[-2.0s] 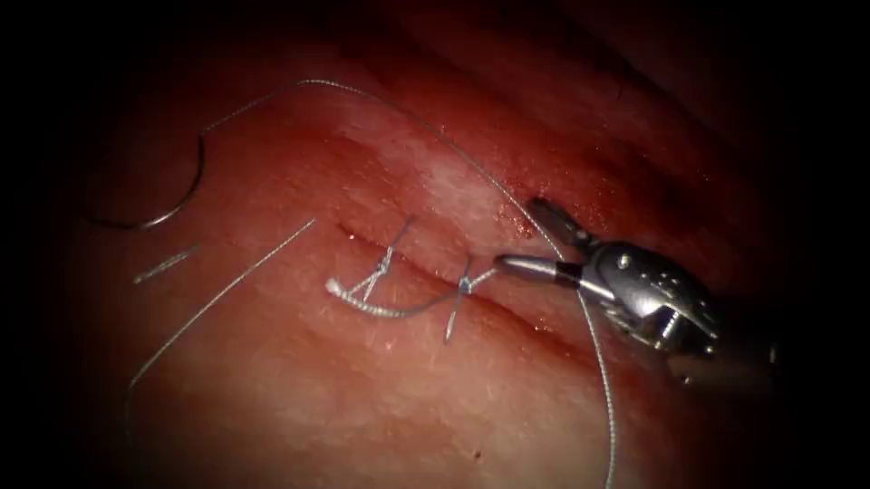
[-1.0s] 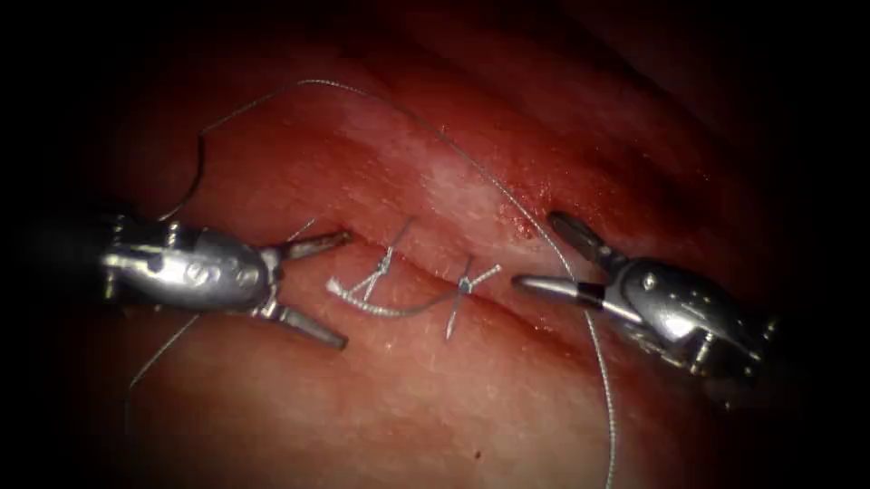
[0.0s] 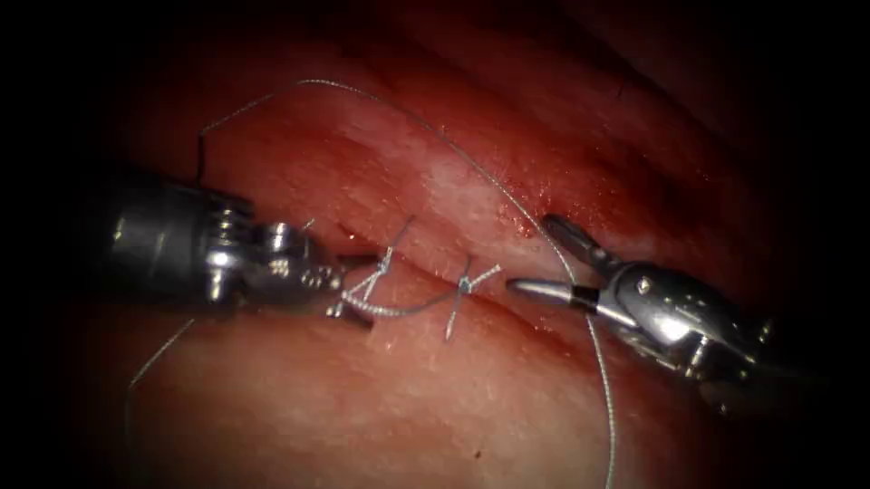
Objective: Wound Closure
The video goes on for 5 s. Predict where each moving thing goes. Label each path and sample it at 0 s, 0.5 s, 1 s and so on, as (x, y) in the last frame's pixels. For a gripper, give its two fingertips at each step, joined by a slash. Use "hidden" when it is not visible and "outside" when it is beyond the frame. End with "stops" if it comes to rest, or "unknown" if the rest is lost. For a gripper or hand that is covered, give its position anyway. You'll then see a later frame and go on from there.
short curved thread offcut: (387, 311) (386, 300) (388, 285) (396, 279) (401, 289) (401, 291) (401, 293) (389, 298) (359, 305) (333, 275) (310, 219)
left gripper: (381, 259)/(372, 325) (370, 275)/(367, 307) (372, 278)/(371, 289) (392, 273)/(389, 283) (403, 280)/(401, 292) (406, 284)/(403, 296) (409, 287)/(405, 299) (396, 292)/(392, 305) (359, 299)/(356, 312) (330, 269)/(328, 282) (307, 214)/(306, 227)
right gripper: (544, 219)/(507, 285) (535, 220)/(499, 289) (505, 230)/(472, 300) (447, 239)/(419, 309) (417, 234)/(388, 303) (412, 232)/(386, 302) (408, 230)/(384, 302) (407, 229)/(384, 302) (414, 232)/(385, 303) (430, 231)/(398, 300) (453, 226)/(419, 296)

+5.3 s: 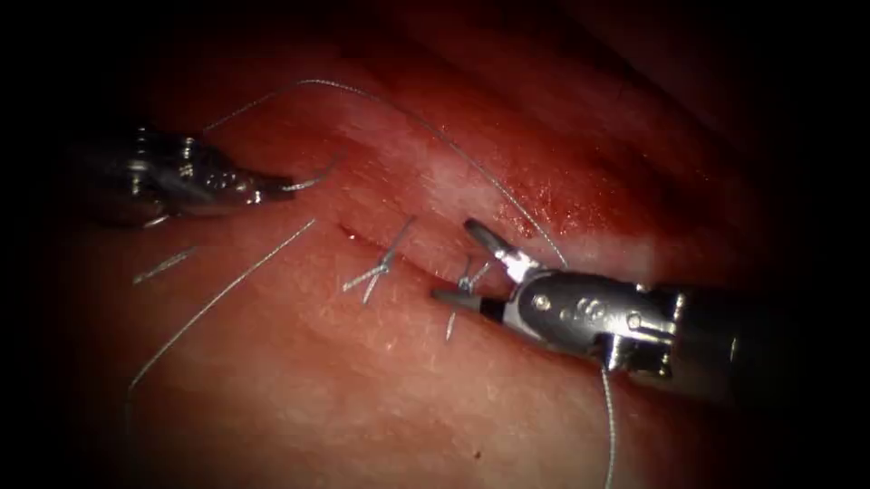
curved suture needle: (169, 212) (169, 212) (169, 217) (169, 212) (169, 212) (169, 212) (171, 207) (210, 196) (369, 242) (495, 286) (540, 323)
long suture thread: (527, 216) (527, 216) (525, 219) (522, 216) (522, 216) (522, 216) (526, 216) (566, 222) (692, 244) (782, 285) (803, 341)
short curved thread offcut: (296, 186) (304, 145) (306, 194) (270, 221) stops
left gripper: (294, 181)/(292, 194) (296, 137)/(303, 236) (299, 194)/(299, 269) (228, 216)/(228, 297) (216, 116)/(225, 204) (159, 141)/(175, 212) (156, 189)/(168, 244) (199, 199)/(202, 215) (349, 244)/(355, 263) (466, 288)/(475, 308) (508, 320)/(518, 340)
right gripper: (466, 223)/(431, 293) (491, 224)/(454, 296) (491, 223)/(454, 296) (491, 225)/(453, 296) (556, 208)/(513, 284) (648, 204)/(598, 279) (649, 212)/(598, 286) (650, 226)/(601, 297) (651, 276)/(617, 328) (657, 294)/(618, 333) (631, 269)/(578, 303)

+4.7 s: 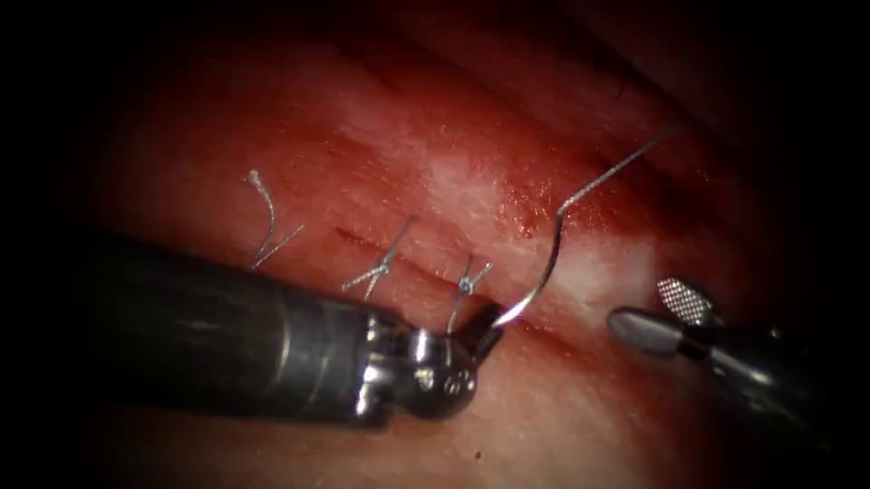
curved suture needle: (525, 303) (551, 337) (563, 352) (582, 334) (563, 317) (536, 305) (517, 308) (517, 308) (522, 303) (523, 311) (521, 314)
long suture thread: (795, 312) (809, 360) (809, 374) (809, 374) (799, 391) (787, 409) (782, 414) (757, 419) (720, 428) (707, 421) (704, 424)
left gripper: (492, 306)/(503, 325) (519, 330)/(529, 350) (525, 329)/(533, 359) (470, 279)/(498, 411) (473, 273)/(498, 382) (490, 283)/(507, 345) (507, 312)/(518, 359) (528, 333)/(533, 353) (548, 331)/(548, 341) (556, 327)/(557, 341) (556, 327)/(556, 338)
right gripper: (662, 283)/(609, 321) (610, 261)/(557, 291) (597, 264)/(580, 276) (599, 242)/(590, 260) (572, 230)/(563, 253) (541, 224)/(532, 252) (519, 231)/(511, 259) (522, 222)/(497, 276) (538, 202)/(485, 300) (546, 190)/(498, 278) (531, 213)/(491, 296)

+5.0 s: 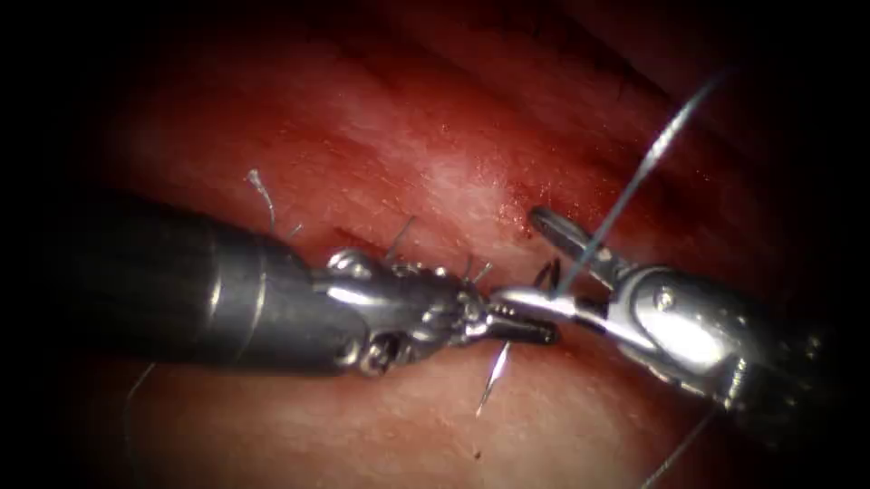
curved suture needle: (521, 314) (555, 298) (589, 282) (592, 261) (573, 251) (558, 252) (550, 261) (541, 268) (536, 273) (525, 278) (521, 277)
long suture thread: (704, 424) (722, 419) (740, 414) (717, 405) (689, 401) (679, 401) (677, 401) (676, 401) stops
left gripper: (556, 327)/(556, 338) (535, 304)/(552, 359) (514, 280)/(548, 380) (528, 301)/(544, 354) (531, 330)/(530, 340) (513, 347)/(512, 357) (506, 366)/(506, 375) (502, 377)/(503, 387) (511, 358)/(513, 367) (515, 344)/(515, 352) (507, 344)/(507, 352)
right gripper: (531, 213)/(491, 296) (560, 212)/(532, 270) (589, 210)/(573, 243) (590, 202)/(580, 225) (570, 195)/(560, 216) (552, 193)/(542, 213) (545, 197)/(537, 215) (537, 199)/(531, 216) (532, 204)/(526, 223) (521, 216)/(514, 234) (514, 220)/(507, 237)

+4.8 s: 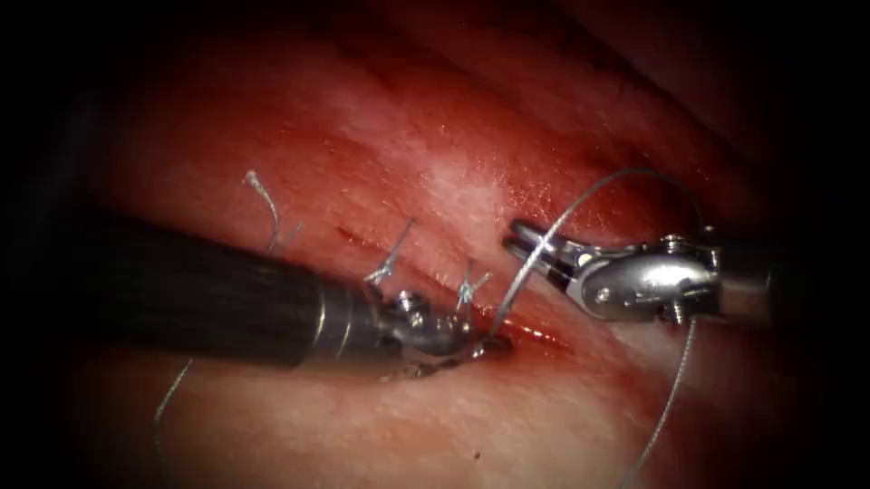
curved suture needle: (517, 283) (528, 268) (534, 262) (530, 270) (526, 277) (522, 285) (516, 298) (509, 322) (512, 313) (515, 305) (517, 302)
long suture thread: (670, 401) (672, 392) (674, 382) (678, 370) (681, 358) (681, 353) (681, 354) (687, 357) stops
left gripper: (511, 342)/(511, 350) (501, 346)/(502, 355) (494, 348)/(495, 357) (491, 348)/(491, 357) (488, 348)/(488, 357) (485, 348)/(485, 358) (482, 349)/(482, 359) (480, 350)/(480, 360) stops
right gripper: (511, 225)/(504, 242) (519, 213)/(510, 231) (522, 207)/(513, 225) (518, 211)/(510, 228) (514, 216)/(507, 230) (507, 224)/(501, 237) (498, 241)/(493, 253) (492, 269)/(486, 281) (496, 253)/(490, 265) (501, 237)/(494, 250) (504, 229)/(497, 243)

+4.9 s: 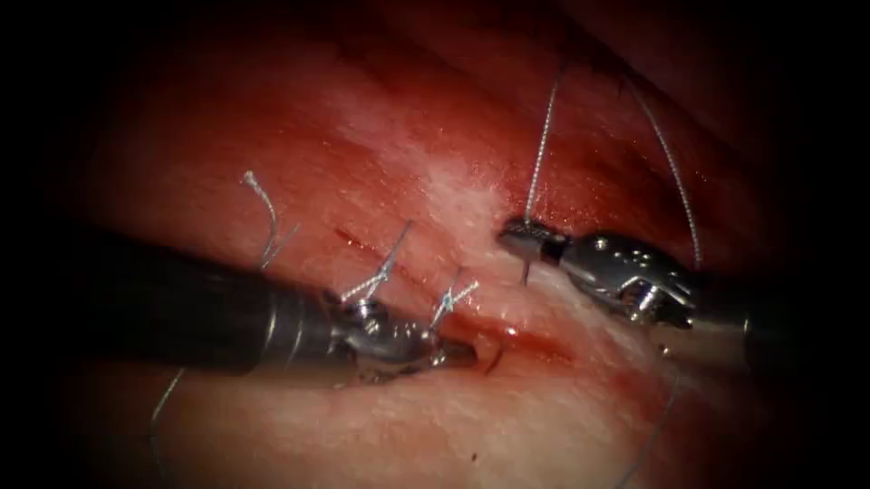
curved suture needle: (518, 299) (514, 315) (517, 316) (523, 306) (524, 303) (526, 301) (520, 323) (515, 384) (528, 364) (552, 289) (559, 291)
long suture thread: (687, 357) (708, 367) (717, 372) (719, 374) (722, 374) (722, 374) (737, 379) (741, 385) (720, 387) (699, 389) (693, 390)
left gripper: (474, 350)/(476, 361) (473, 352)/(474, 363) (473, 351)/(472, 372) (473, 346)/(470, 384) (513, 343)/(501, 396) (533, 345)/(524, 379) (538, 359)/(534, 380) (551, 416)/(546, 437) (574, 407)/(569, 430) (598, 345)/(592, 369) (597, 352)/(588, 376)
right gripper: (504, 224)/(498, 238) (503, 249)/(497, 263) (539, 242)/(527, 264) (598, 213)/(579, 250) (591, 232)/(571, 271) (587, 239)/(568, 278) (586, 247)/(567, 287) (586, 261)/(567, 304) (601, 264)/(583, 305) (613, 269)/(603, 312) (592, 283)/(590, 324)

